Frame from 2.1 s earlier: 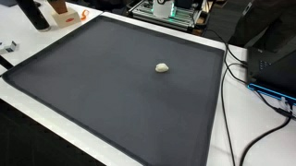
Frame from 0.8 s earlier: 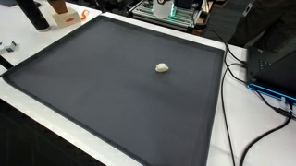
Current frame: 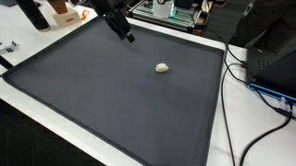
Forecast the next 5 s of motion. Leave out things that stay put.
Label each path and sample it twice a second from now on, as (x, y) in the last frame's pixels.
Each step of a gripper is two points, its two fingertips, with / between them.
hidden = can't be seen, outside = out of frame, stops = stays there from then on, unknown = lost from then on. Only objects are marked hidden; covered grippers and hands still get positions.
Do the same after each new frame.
gripper: (124, 39)/(133, 42) (134, 46)/(139, 52) (137, 51)/(141, 60) (138, 54)/(141, 64) (139, 55)/(143, 67) (138, 54)/(147, 68) (144, 55)/(158, 69) (153, 60)/(171, 72) (157, 64)/(175, 75) (159, 67)/(178, 76) (165, 67)/(184, 75)

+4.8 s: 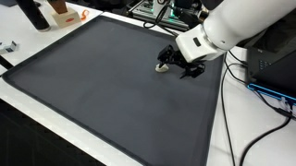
gripper: (160, 67)/(179, 76) (169, 65)/(187, 73) (171, 65)/(188, 70) (168, 65)/(186, 69) (164, 61)/(184, 66) (162, 56)/(183, 61) (158, 45)/(181, 51) (158, 31)/(182, 39) (157, 36)/(180, 44) (156, 56)/(175, 63) (153, 61)/(169, 69)

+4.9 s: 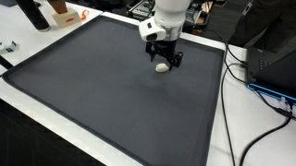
gripper: (153, 61)/(170, 69) (156, 66)/(165, 71) (159, 68)/(162, 70) (159, 68)/(163, 70) (155, 65)/(168, 72) (154, 62)/(170, 72) (158, 54)/(178, 63) (156, 48)/(174, 53) (152, 48)/(162, 54) (150, 49)/(156, 56) (150, 49)/(152, 58)

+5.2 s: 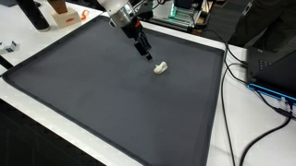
gripper: (150, 49)/(151, 59) (149, 48)/(149, 60) (149, 48)/(149, 63) (148, 50)/(150, 67) (146, 53)/(151, 71) (146, 58)/(154, 76) (152, 61)/(163, 79) (158, 63)/(172, 79) (162, 65)/(177, 80) (163, 65)/(180, 77) (164, 62)/(182, 72)

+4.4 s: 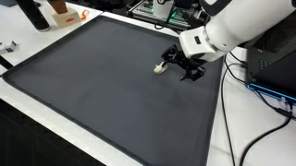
gripper: (163, 66)/(180, 78) (164, 63)/(182, 73) (163, 60)/(183, 68) (158, 57)/(180, 61) (155, 53)/(179, 51) (157, 46)/(179, 38) (158, 46)/(179, 37) (156, 64)/(173, 53) (155, 72)/(169, 60) (157, 73)/(166, 64) (160, 70)/(163, 68)

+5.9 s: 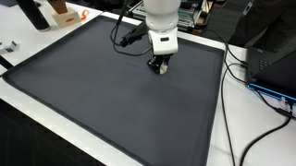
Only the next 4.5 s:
gripper: (158, 72)/(165, 65) (155, 74)/(168, 62) (157, 70)/(175, 58) (149, 63)/(170, 54) (146, 60)/(164, 53) (144, 58)/(156, 54) (148, 57)/(157, 56) (152, 56)/(159, 55) (153, 57)/(158, 58) (150, 58)/(156, 64)

